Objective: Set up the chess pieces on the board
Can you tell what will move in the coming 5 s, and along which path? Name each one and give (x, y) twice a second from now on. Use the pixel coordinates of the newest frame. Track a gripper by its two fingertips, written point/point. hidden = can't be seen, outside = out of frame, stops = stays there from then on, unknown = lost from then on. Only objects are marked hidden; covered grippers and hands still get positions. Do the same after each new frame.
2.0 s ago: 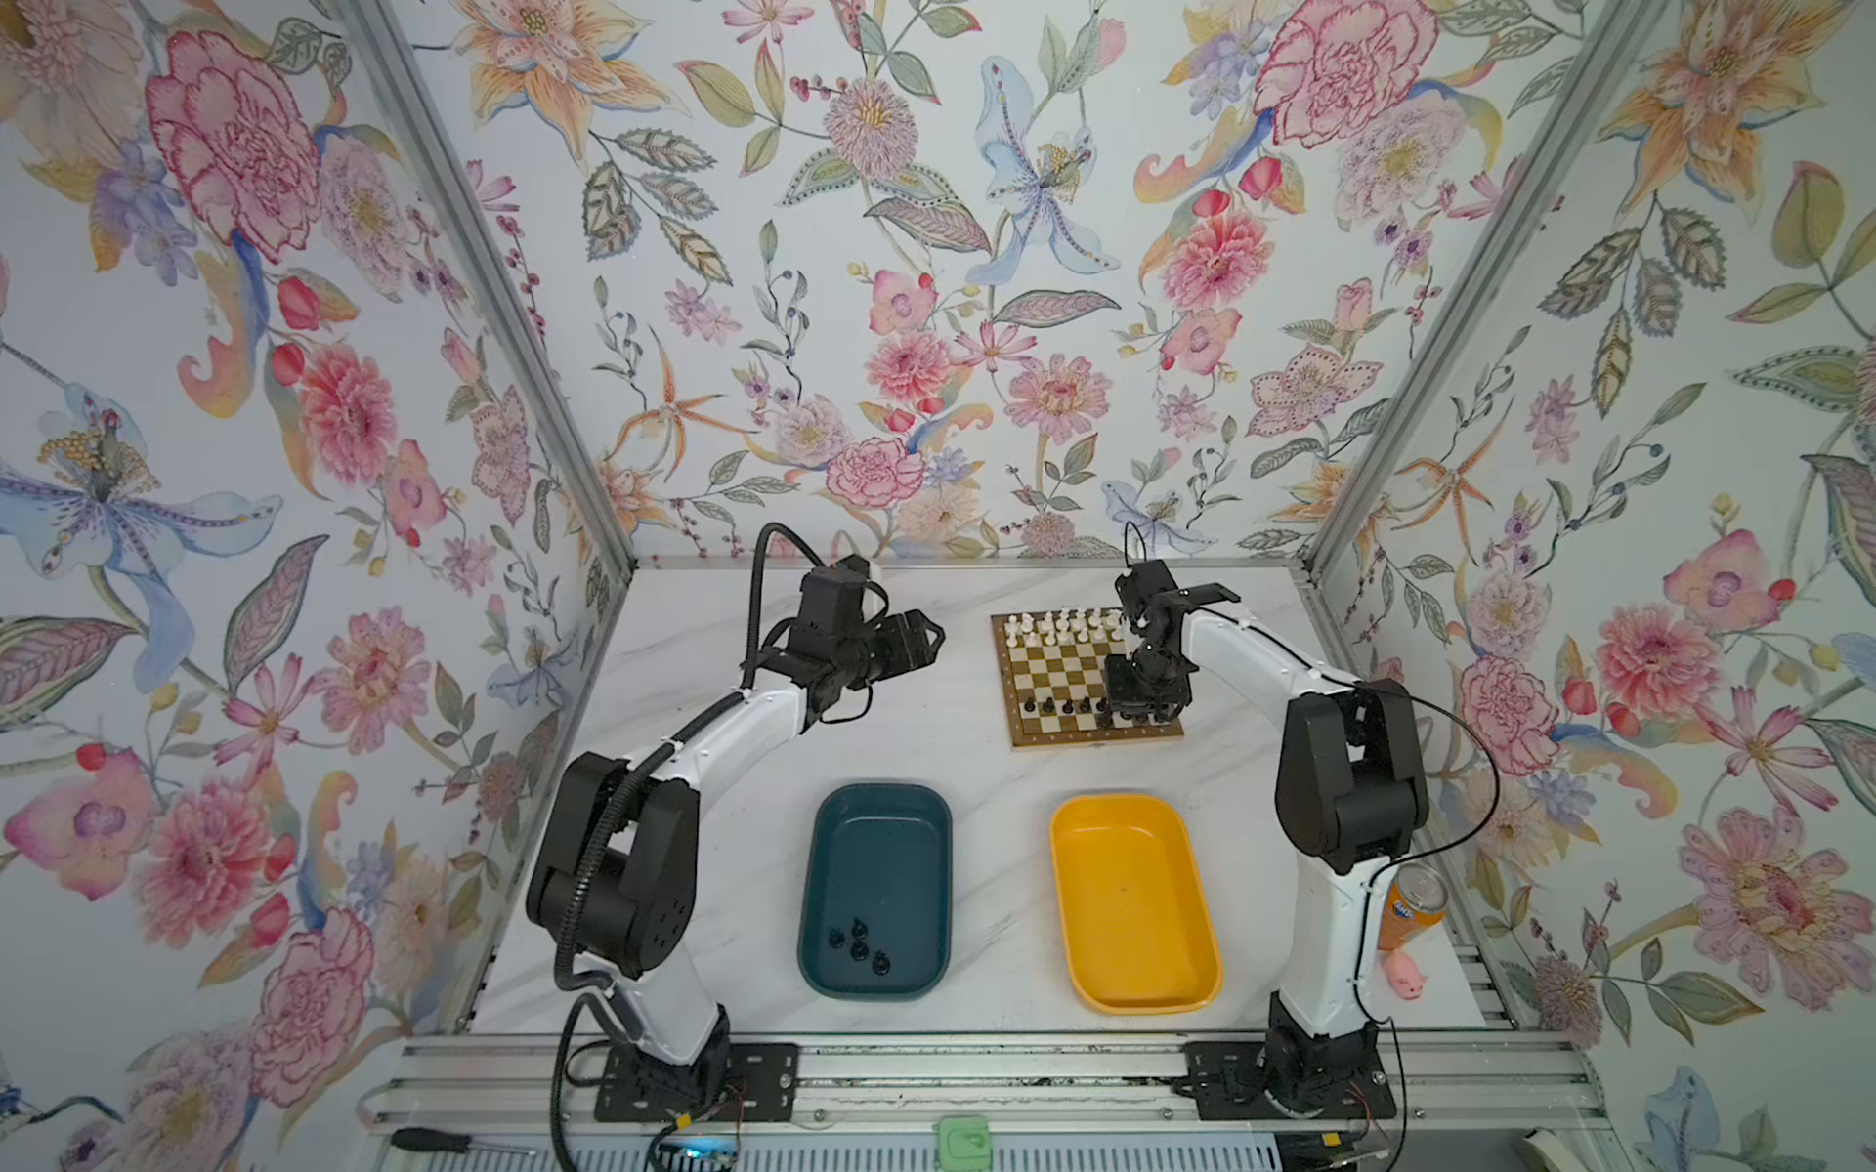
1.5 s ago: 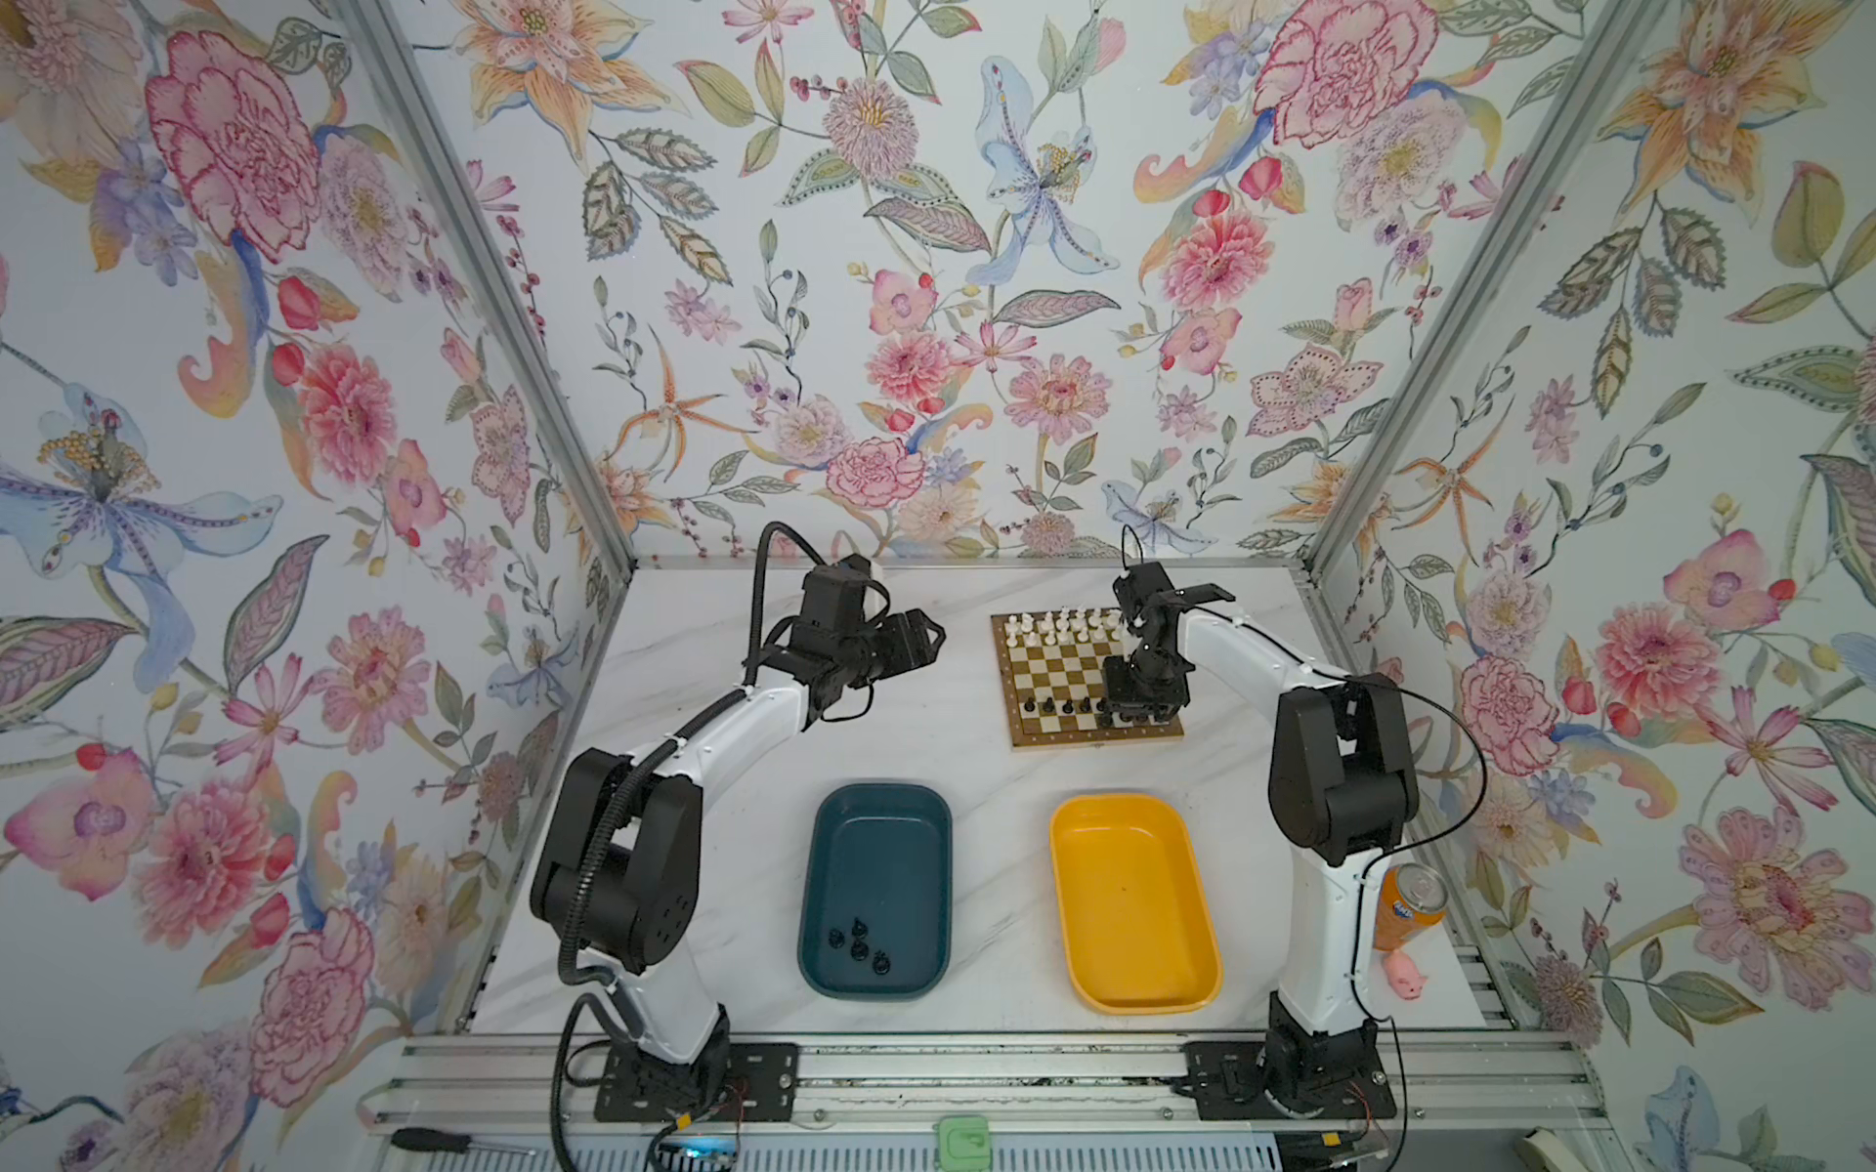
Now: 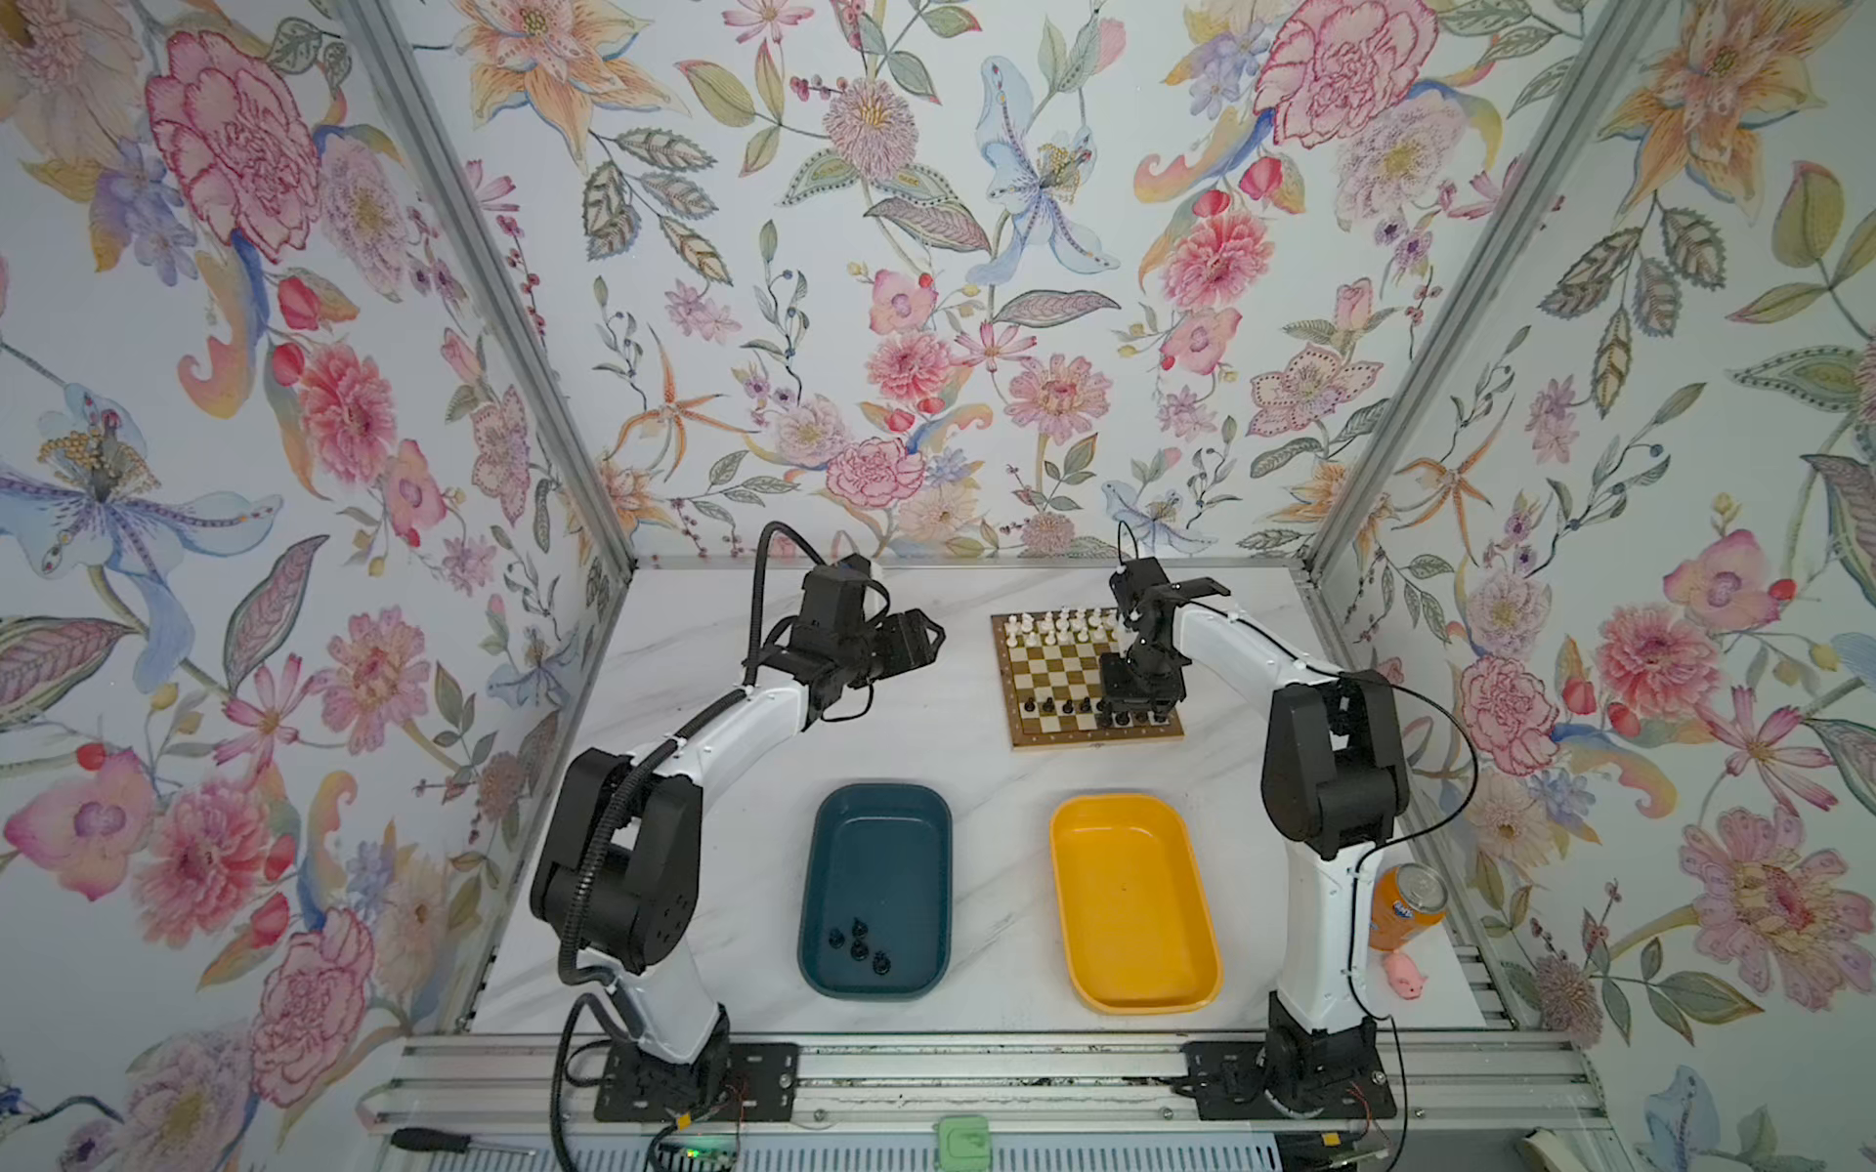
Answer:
robot's left gripper: (900, 648)/(944, 633) (897, 654)/(941, 638) (854, 706)/(901, 691) (804, 799)/(851, 784) (791, 850)/(837, 832) (778, 847)/(826, 827) (767, 843)/(812, 820) stops
robot's right gripper: (1114, 709)/(1132, 709) (1123, 690)/(1145, 690) (1098, 660)/(1125, 658) (942, 839)/(965, 826) (885, 925)/(909, 908) (871, 958)/(893, 940) stops

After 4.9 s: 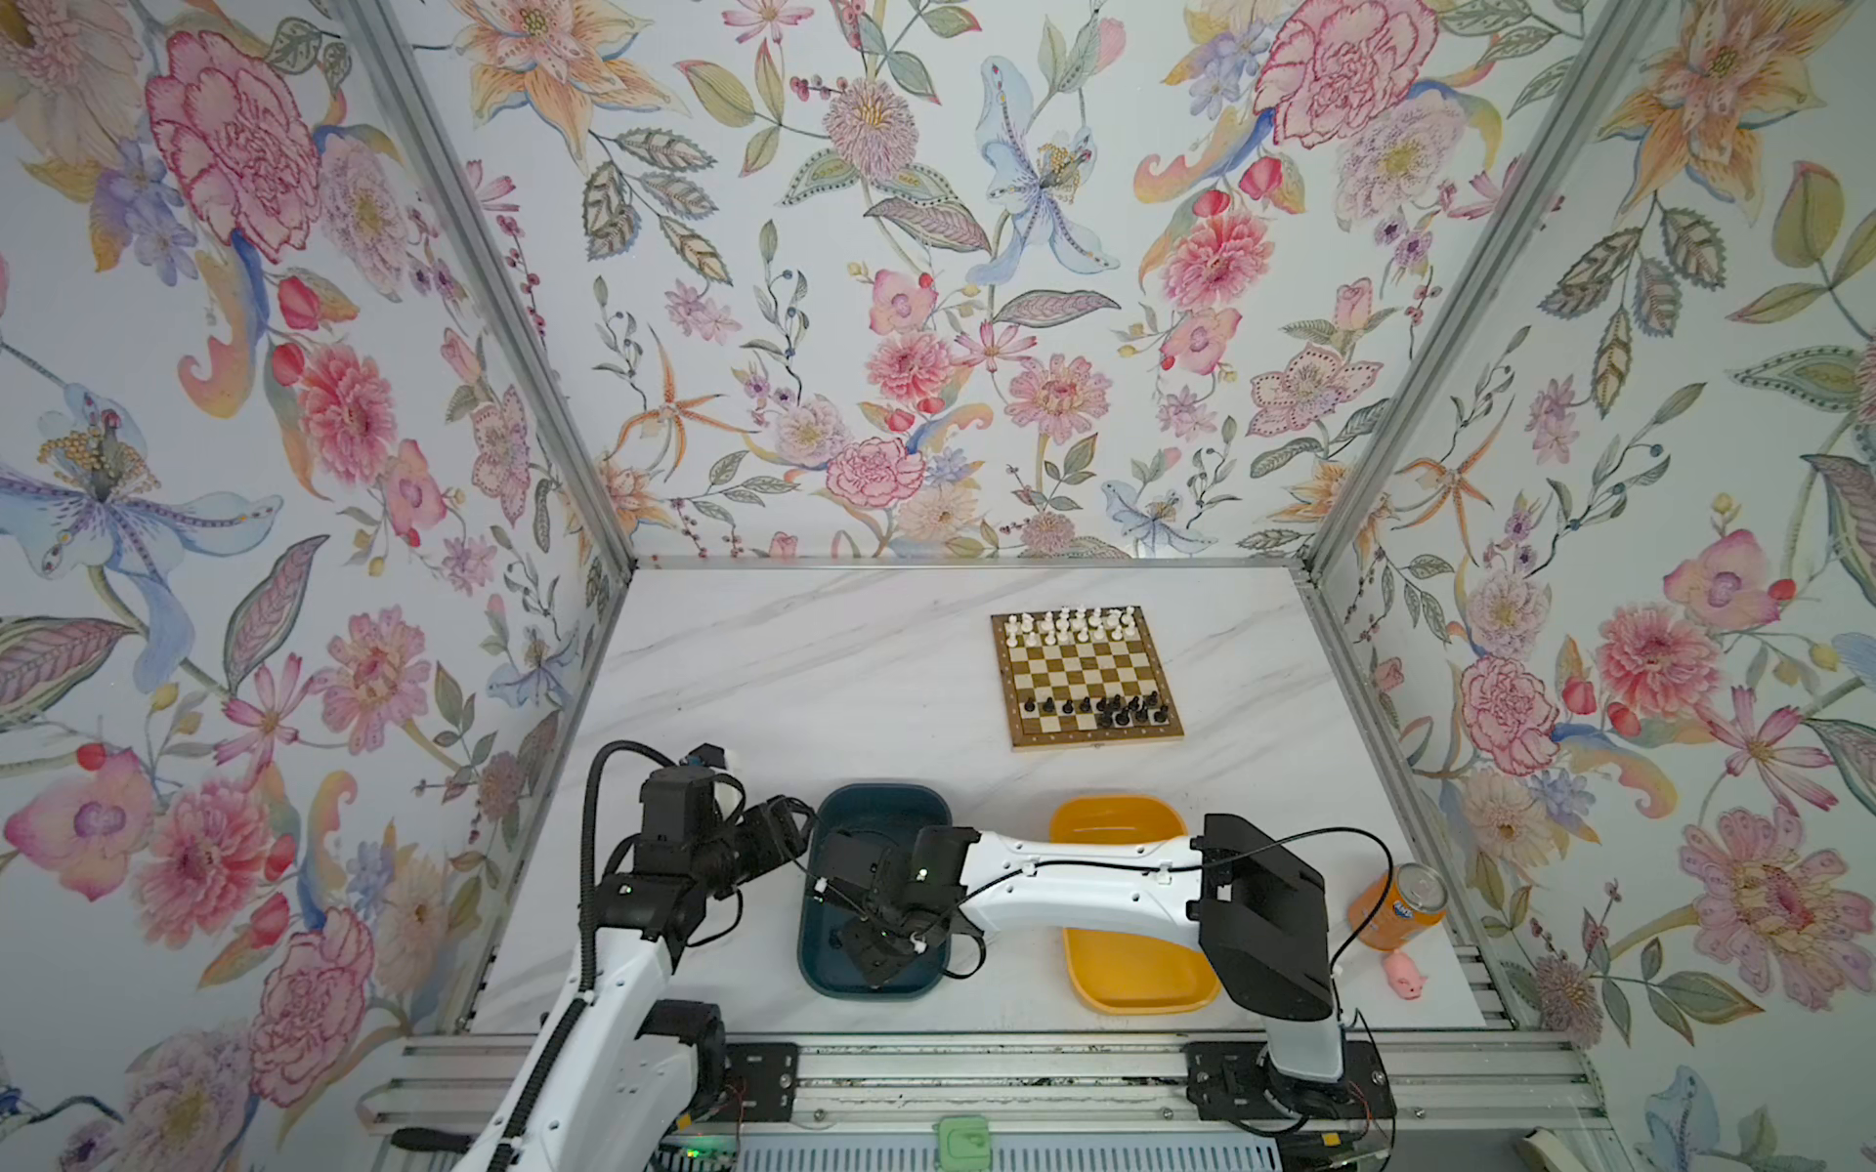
robot's left gripper: (769, 837)/(813, 815) (769, 836)/(813, 814) (769, 836)/(812, 814) (769, 836)/(812, 814) (769, 835)/(812, 813) (770, 832)/(813, 810) (772, 814)/(814, 791) (806, 741)/(851, 721) (869, 682)/(914, 667) (903, 666)/(948, 654) (907, 660)/(952, 648)
robot's right gripper: (867, 958)/(886, 943) (864, 965)/(885, 948) (868, 972)/(887, 957) (868, 970)/(882, 958) (874, 963)/(880, 958) (890, 927)/(896, 923) (907, 843)/(913, 840) (1012, 725)/(1018, 723) (1087, 690)/(1093, 689) (1086, 706)/(1092, 706) (1088, 708)/(1094, 708)

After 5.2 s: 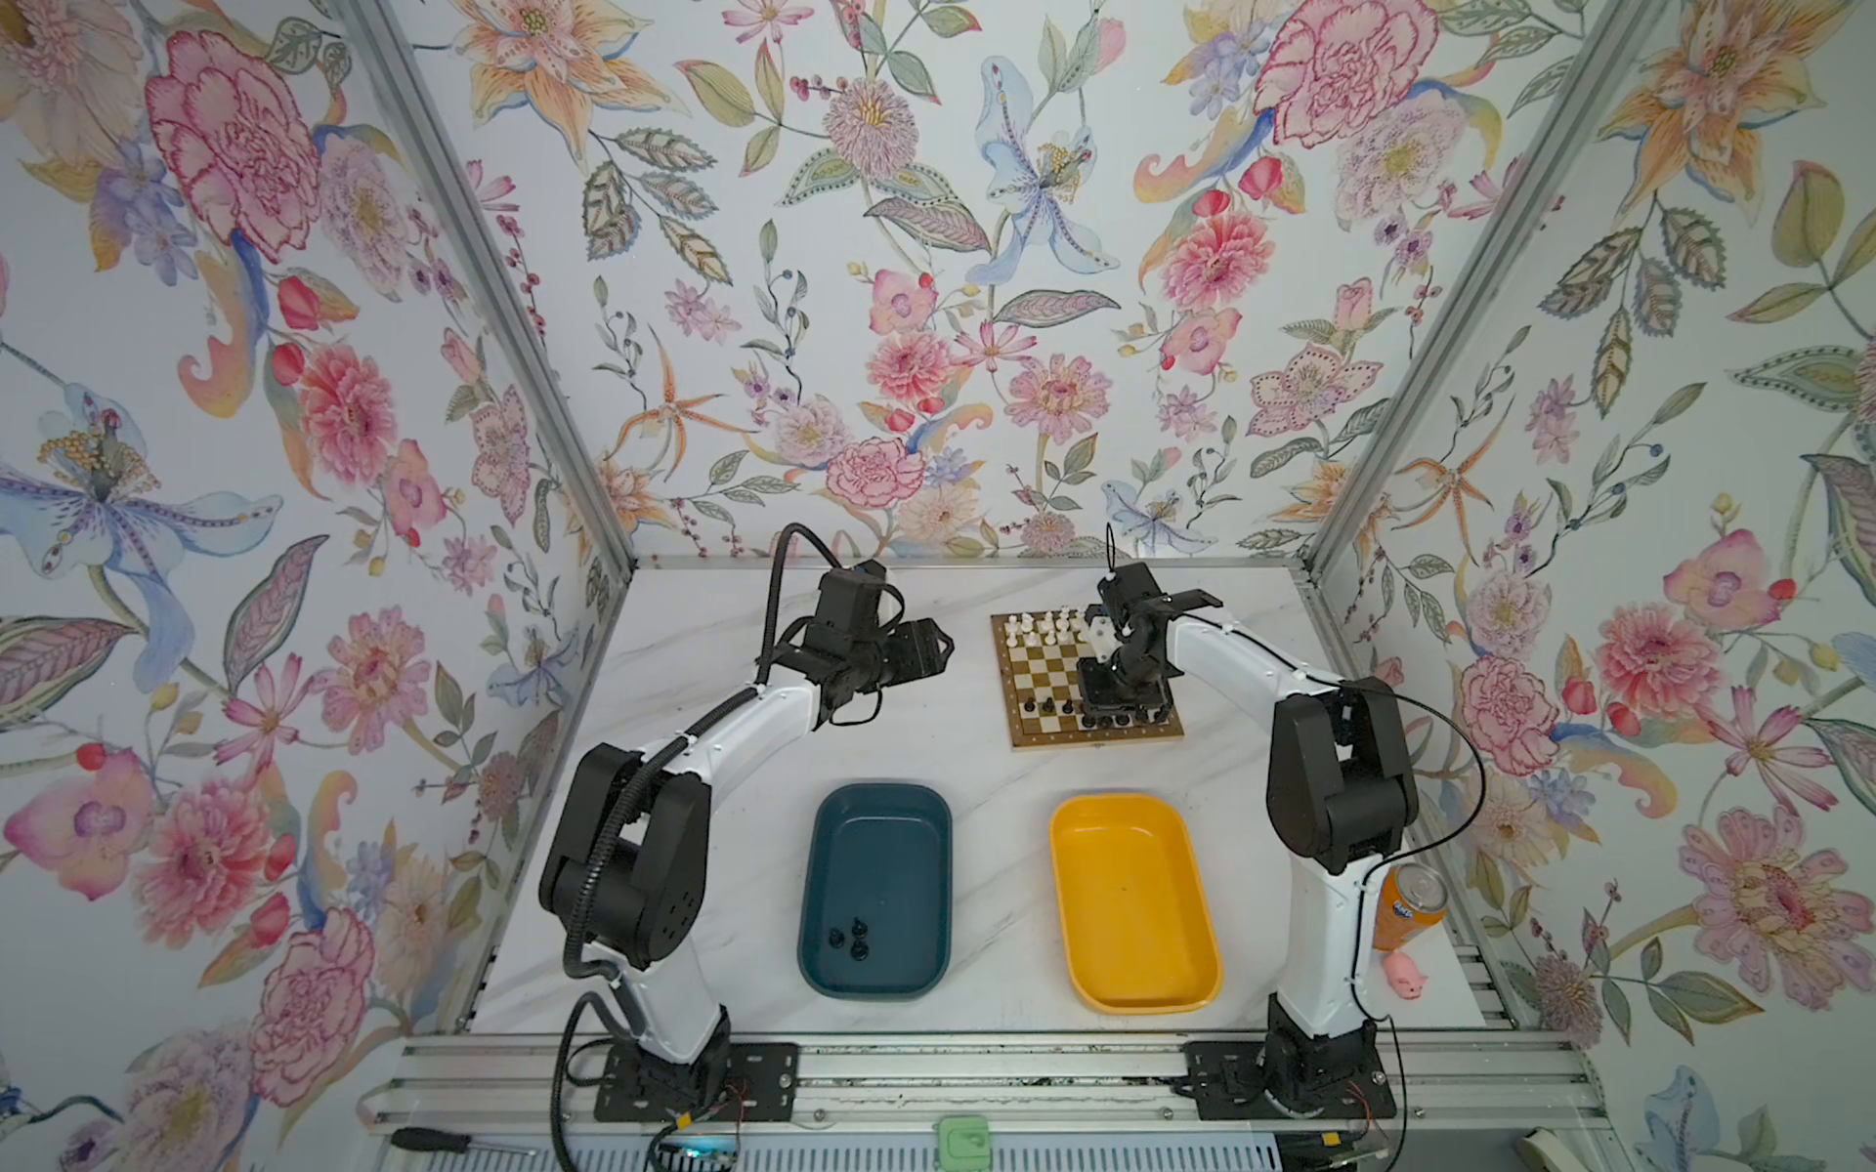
robot's left gripper: (908, 657)/(953, 645) (909, 655)/(953, 643) (909, 653)/(954, 642) (900, 654)/(945, 643) (843, 718)/(892, 707) (791, 795)/(839, 778) (783, 846)/(826, 827) (770, 851)/(815, 827) (759, 842)/(793, 814) stops
robot's right gripper: (1087, 712)/(1092, 712) (1082, 711)/(1096, 711) (1074, 690)/(1097, 689) (1062, 643)/(1090, 641) (1017, 665)/(1046, 657) (936, 819)/(960, 804) (899, 879)/(925, 862) (881, 908)/(902, 893) (852, 917)/(871, 905) stops

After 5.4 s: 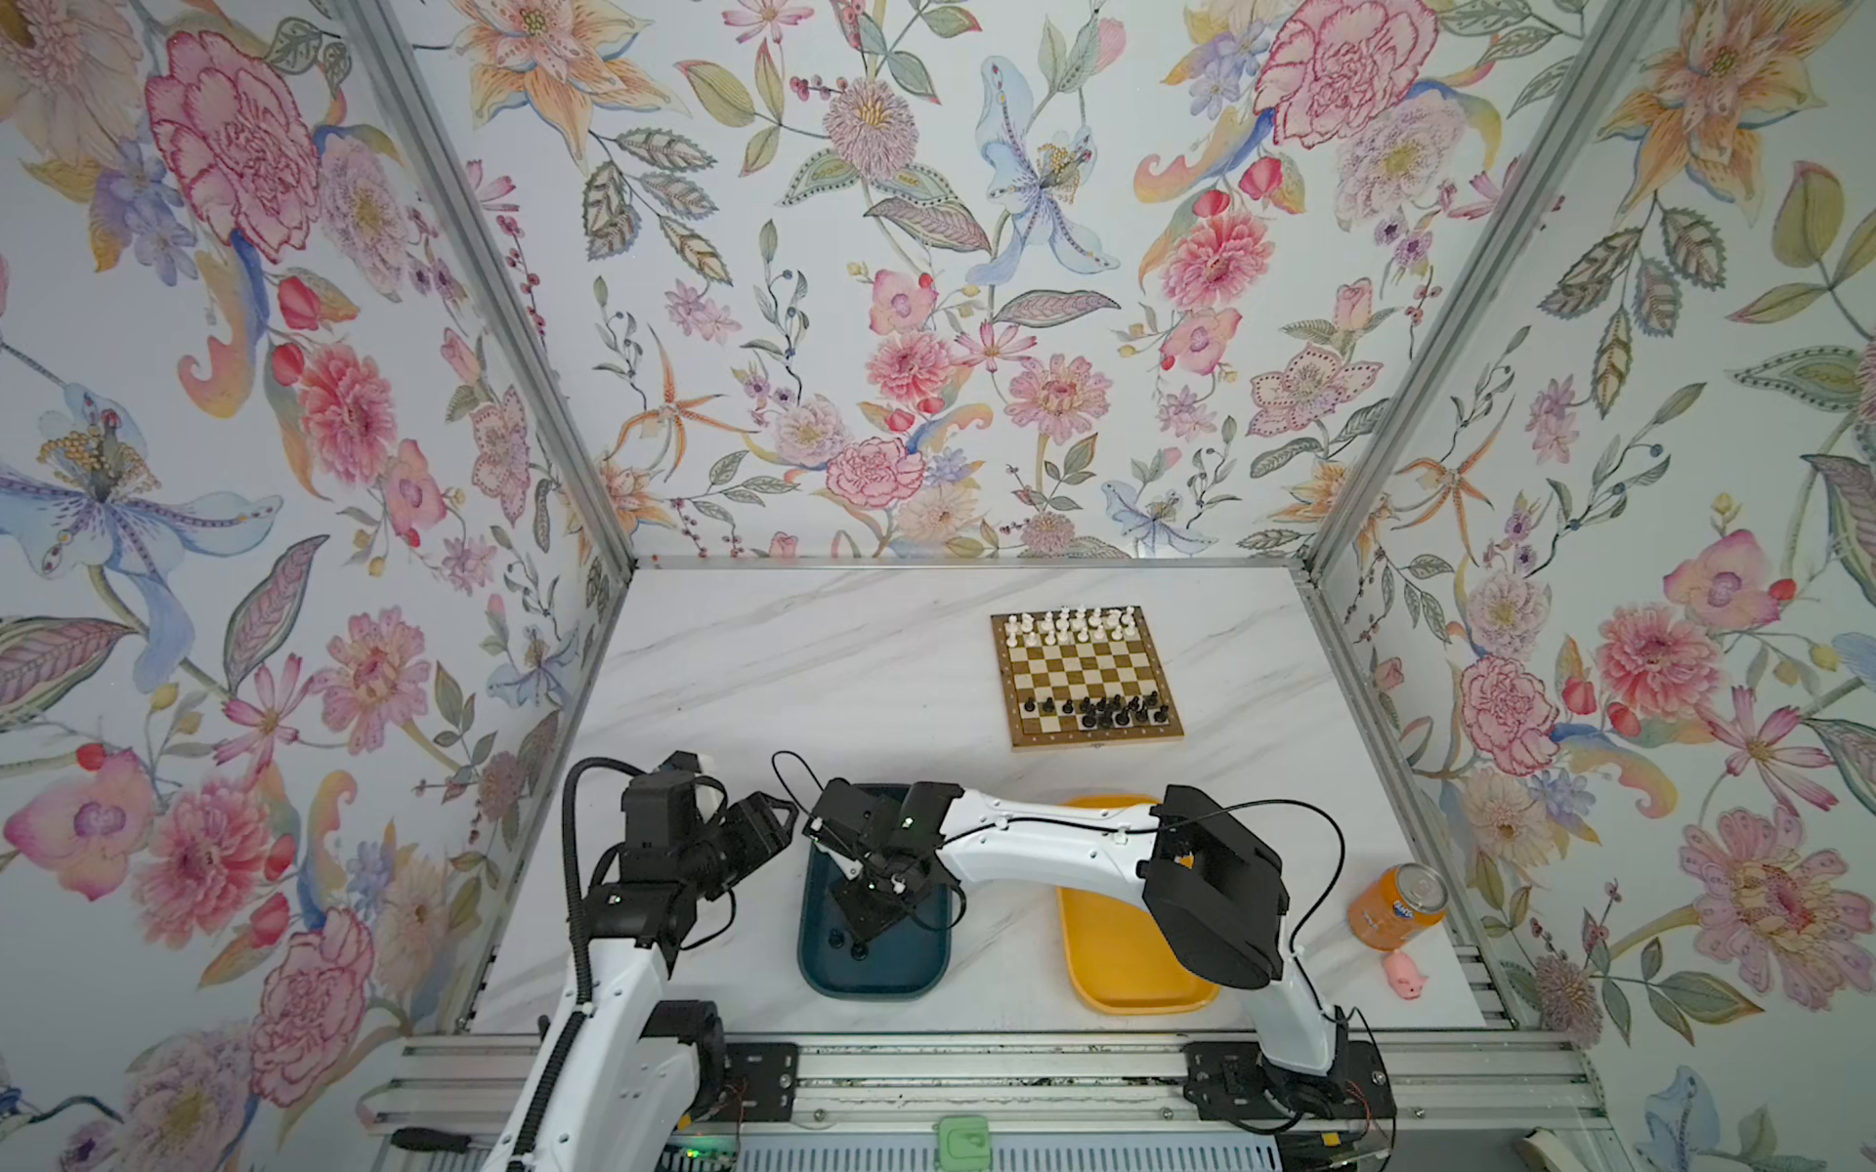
black chess piece: (859, 929) hidden hidden hidden hidden hidden hidden (1052, 710) stops
robot's left gripper: (761, 836)/(797, 809) (761, 831)/(797, 805) (761, 824)/(798, 798) (761, 746)/(802, 720) (844, 697)/(886, 680) (854, 679)/(895, 662) (858, 668)/(898, 650) stops
robot's right gripper: (849, 930)/(863, 920) (855, 930)/(861, 926) (865, 906)/(868, 904) (965, 737)/(969, 736) (1053, 713)/(1056, 712) (1064, 724)/(1067, 724) (1056, 715)/(1059, 715) (1050, 710)/(1053, 710) (1048, 714)/(1051, 713) (1047, 716)/(1051, 715) (1038, 726)/(1058, 721)

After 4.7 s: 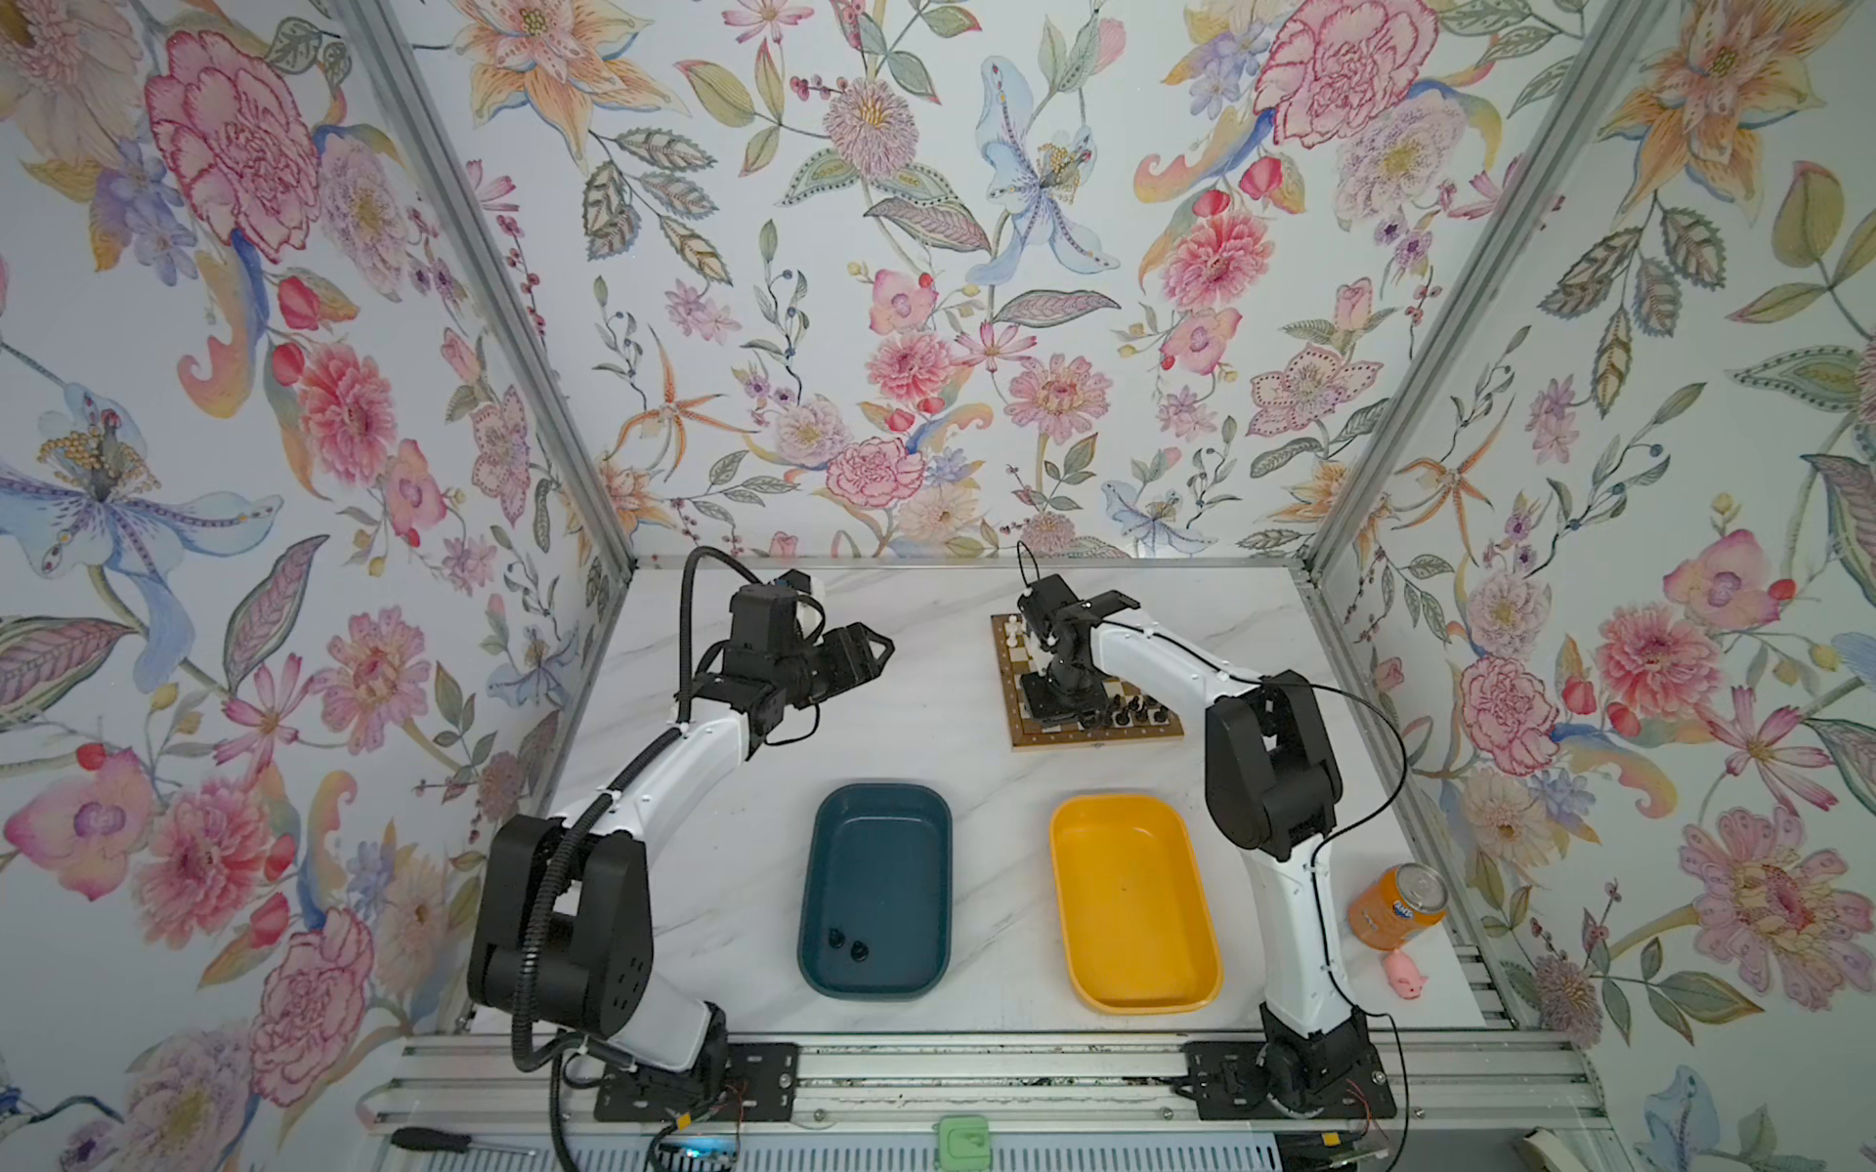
robot's left gripper: (853, 663)/(891, 645) (850, 664)/(889, 645) (823, 697)/(864, 678) (794, 798)/(834, 778) (781, 812)/(820, 789) (775, 816)/(814, 792) (773, 819)/(811, 795) (769, 819)/(807, 795) (765, 818)/(803, 794) (759, 797)/(799, 775) (775, 719)/(813, 697)
robot's right gripper: (1041, 724)/(1057, 720) (1038, 721)/(1064, 715) (1026, 690)/(1055, 684) (914, 873)/(933, 859) (866, 953)/(890, 931) (849, 956)/(869, 938) (846, 950)/(864, 934) (847, 955)/(863, 940) (850, 947)/(859, 940) (864, 914)/(868, 910) (955, 766)/(960, 764)

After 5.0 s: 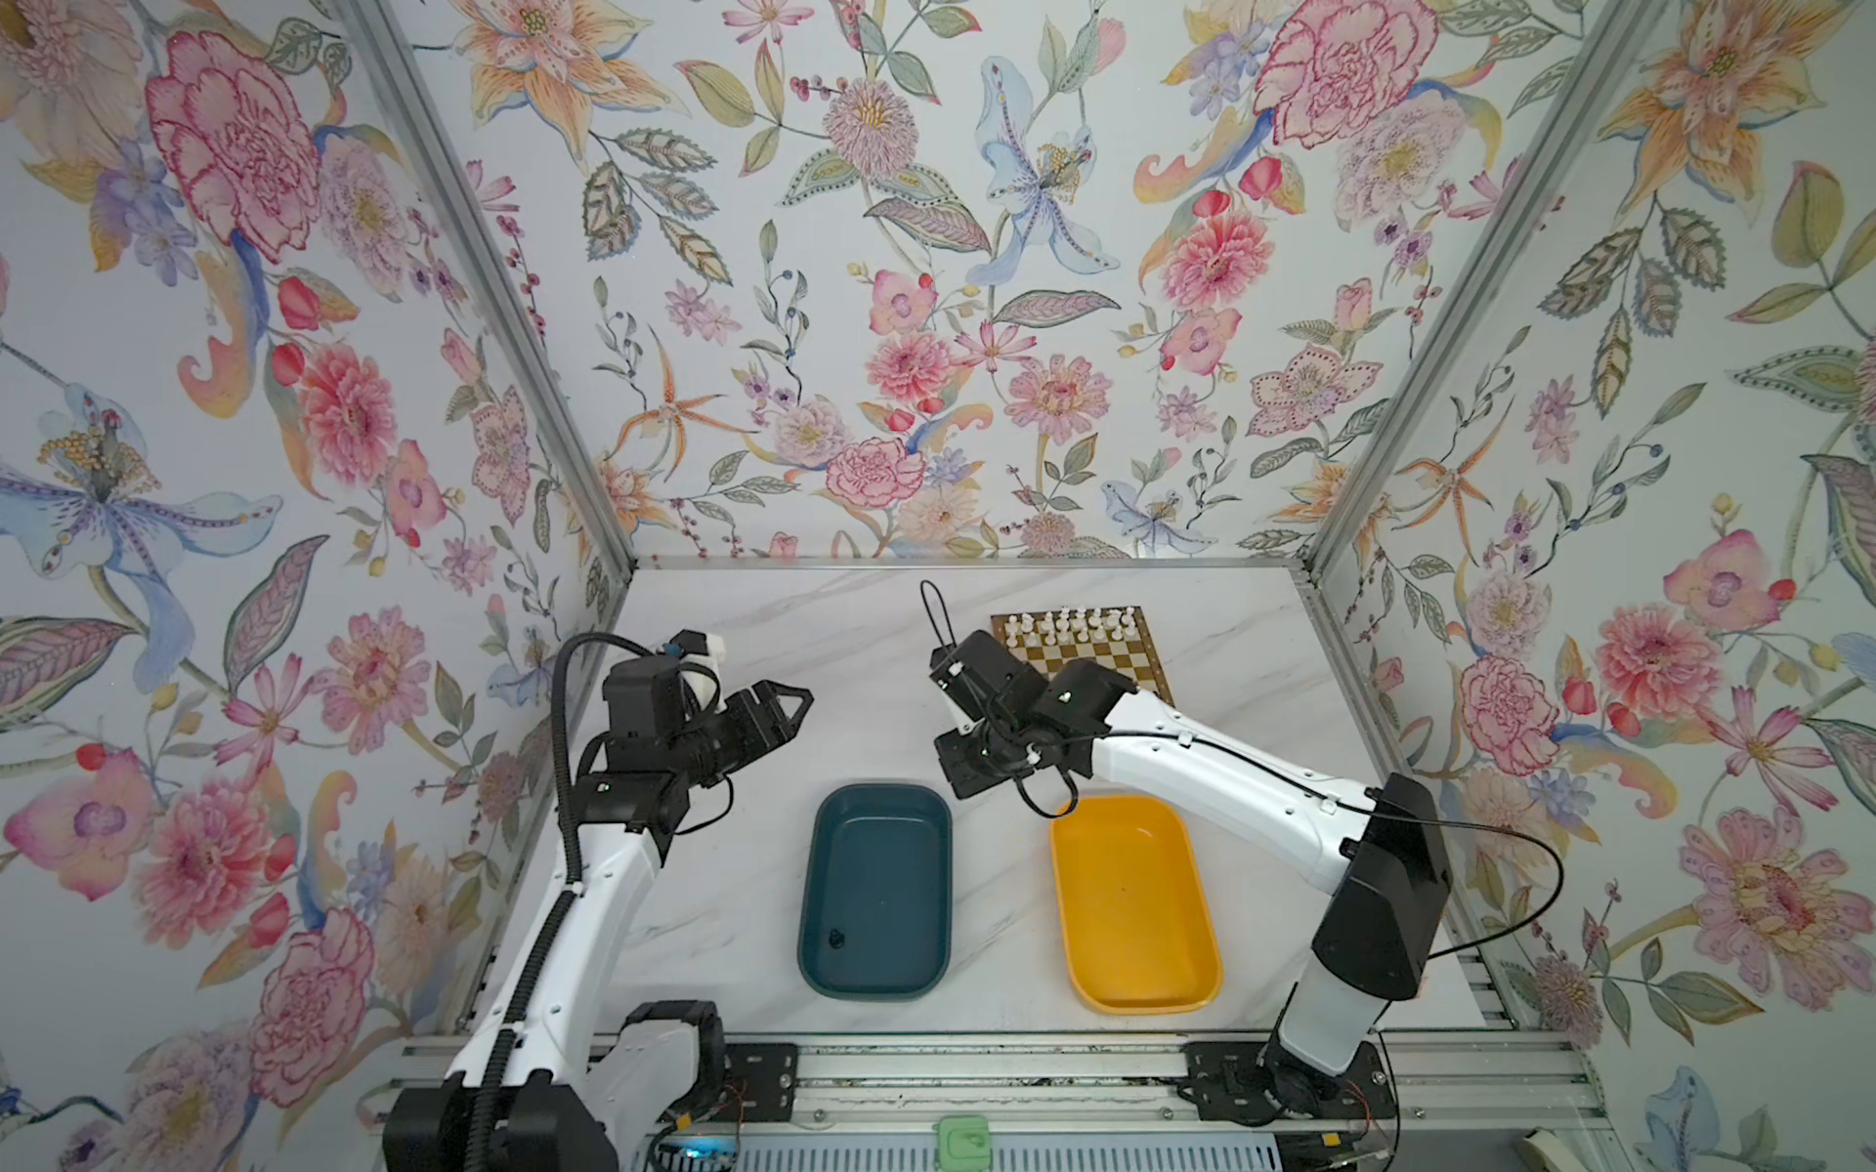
robot's left gripper: (775, 719)/(813, 697) (932, 674)/(970, 662) (953, 661)/(993, 654) (947, 664)/(988, 659) (934, 662)/(975, 656) (928, 659)/(970, 652) (926, 657)/(967, 650) (923, 655)/(964, 647) (922, 654)/(962, 646) (850, 721)/(897, 720) (851, 915)/(899, 915)
robot's right gripper: (955, 766)/(960, 764) (1088, 710)/(1093, 710) (1092, 715)/(1097, 715) (1076, 714)/(1080, 714) (1070, 711)/(1075, 711) (1067, 711)/(1071, 710) (1066, 712)/(1073, 711) (1062, 716)/(1077, 714) (1059, 696)/(1080, 693) (1066, 621)/(1106, 614) (1019, 745)/(1088, 723)

